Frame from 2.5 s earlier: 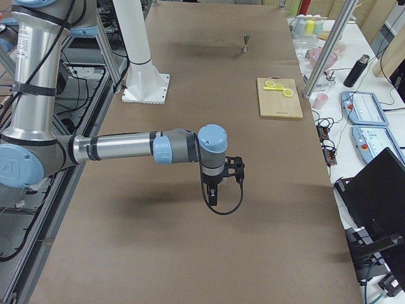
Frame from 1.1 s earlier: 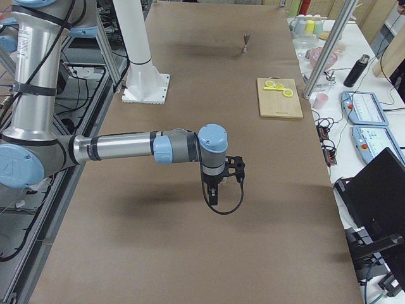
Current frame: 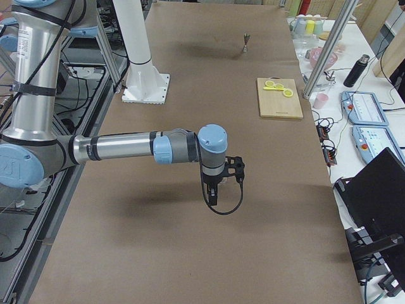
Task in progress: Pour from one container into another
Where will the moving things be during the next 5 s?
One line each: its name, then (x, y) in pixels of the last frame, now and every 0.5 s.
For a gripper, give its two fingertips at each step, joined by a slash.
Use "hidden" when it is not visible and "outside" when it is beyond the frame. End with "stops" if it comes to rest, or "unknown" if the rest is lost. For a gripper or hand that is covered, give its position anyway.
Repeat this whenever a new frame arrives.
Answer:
robot's left gripper: outside outside outside outside outside (249, 4)/(254, 9) (249, 10)/(255, 15) (253, 14)/(259, 20) (251, 20)/(257, 25) (252, 22)/(258, 28) (250, 27)/(255, 32)
robot's right gripper: (211, 182)/(212, 203) (212, 181)/(213, 202) (214, 177)/(219, 197) (210, 178)/(221, 196) (212, 176)/(225, 191) (209, 178)/(223, 192) (205, 179)/(218, 194) (208, 175)/(220, 189) (209, 169)/(222, 181) (207, 174)/(220, 186) (209, 174)/(222, 186)

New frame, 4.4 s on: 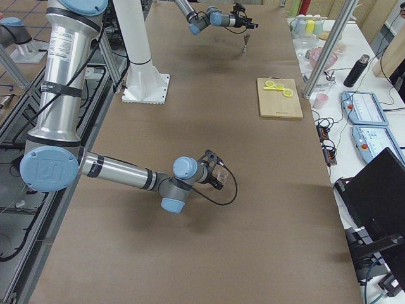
small clear glass cup: (222, 177) (222, 177) (222, 177) (222, 177) (222, 177) (222, 177) (222, 177) (222, 177) (223, 176) (224, 175) (231, 167)
robot's left gripper: (252, 22)/(258, 27) (250, 26)/(256, 32) (247, 31)/(253, 37) (245, 36)/(250, 41) (245, 38)/(250, 44) (245, 39)/(250, 45) (245, 40)/(250, 45) (246, 40)/(250, 45) (247, 41)/(250, 45) stops
robot's right gripper: (207, 173)/(220, 184) (208, 174)/(221, 186) (213, 176)/(226, 187) (218, 173)/(231, 185) (219, 172)/(231, 184) (219, 172)/(231, 184) (218, 171)/(230, 182) (218, 173)/(228, 182) (220, 174)/(226, 180) (220, 173)/(227, 179) (230, 164)/(237, 170)

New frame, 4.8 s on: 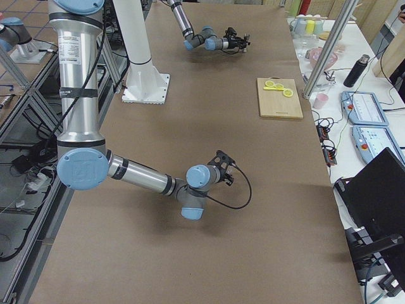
small clear glass cup: (227, 172) (241, 153) (253, 135) (251, 124) (248, 114) (242, 107) (236, 100) (231, 96) (228, 91) (225, 86) (223, 83)
metal jigger: (246, 43) (246, 42) (246, 41) (247, 39) (246, 39) (246, 42) (244, 46) (241, 54) hidden hidden hidden
robot's left gripper: (248, 42)/(250, 45) (249, 43)/(250, 44) (249, 42)/(250, 43) (250, 40)/(251, 41) (250, 40)/(251, 42) (249, 42)/(250, 44) (248, 50)/(247, 52) (244, 58)/(243, 61) (240, 67)/(238, 69) (234, 74)/(231, 76) (231, 79)/(228, 80)
robot's right gripper: (224, 170)/(232, 175) (244, 148)/(251, 153) (249, 135)/(256, 140) (250, 124)/(258, 130) (245, 112)/(253, 117) (238, 104)/(245, 108) (235, 102)/(242, 106) (230, 96)/(237, 100) (225, 92)/(233, 96) (221, 87)/(229, 91) (220, 84)/(228, 87)

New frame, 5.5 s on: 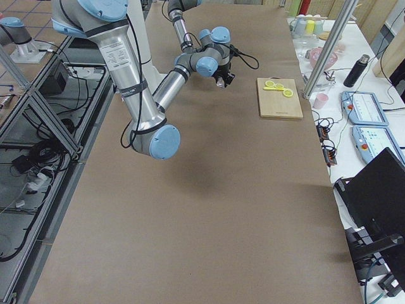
robot's left gripper: (229, 82)/(226, 84) (227, 84)/(224, 85) (226, 85)/(223, 86) (227, 87)/(224, 88) (224, 90)/(221, 91) (224, 89)/(220, 91) (223, 87)/(219, 88) stops

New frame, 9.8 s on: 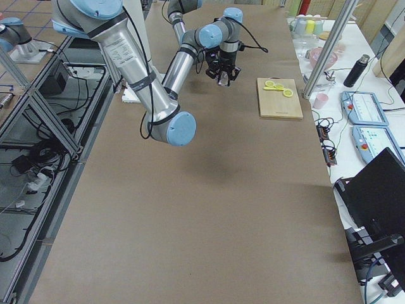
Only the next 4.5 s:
small clear glass cup: (223, 79) (221, 101) (219, 124) (222, 153) (227, 166) (232, 170) (231, 167) (229, 166) stops
metal jigger: (219, 76) (226, 67) (232, 59) (234, 48) (234, 37) (235, 27) (239, 25) (241, 24) (243, 25) (244, 28)
robot's left gripper: (224, 83)/(221, 84) (230, 76)/(227, 78) (237, 65)/(234, 66) (238, 54)/(235, 55) (237, 40)/(235, 42) (241, 31)/(239, 32) (245, 28)/(244, 29) (247, 27)/(247, 28) (248, 28)/(248, 29) (248, 30)/(248, 32)
robot's right gripper: (220, 83)/(228, 86) (224, 100)/(232, 104) (218, 124)/(227, 128) (217, 153)/(226, 157) (224, 167)/(233, 172) (228, 169)/(237, 175) (227, 168)/(236, 173) (226, 166)/(234, 170) stops

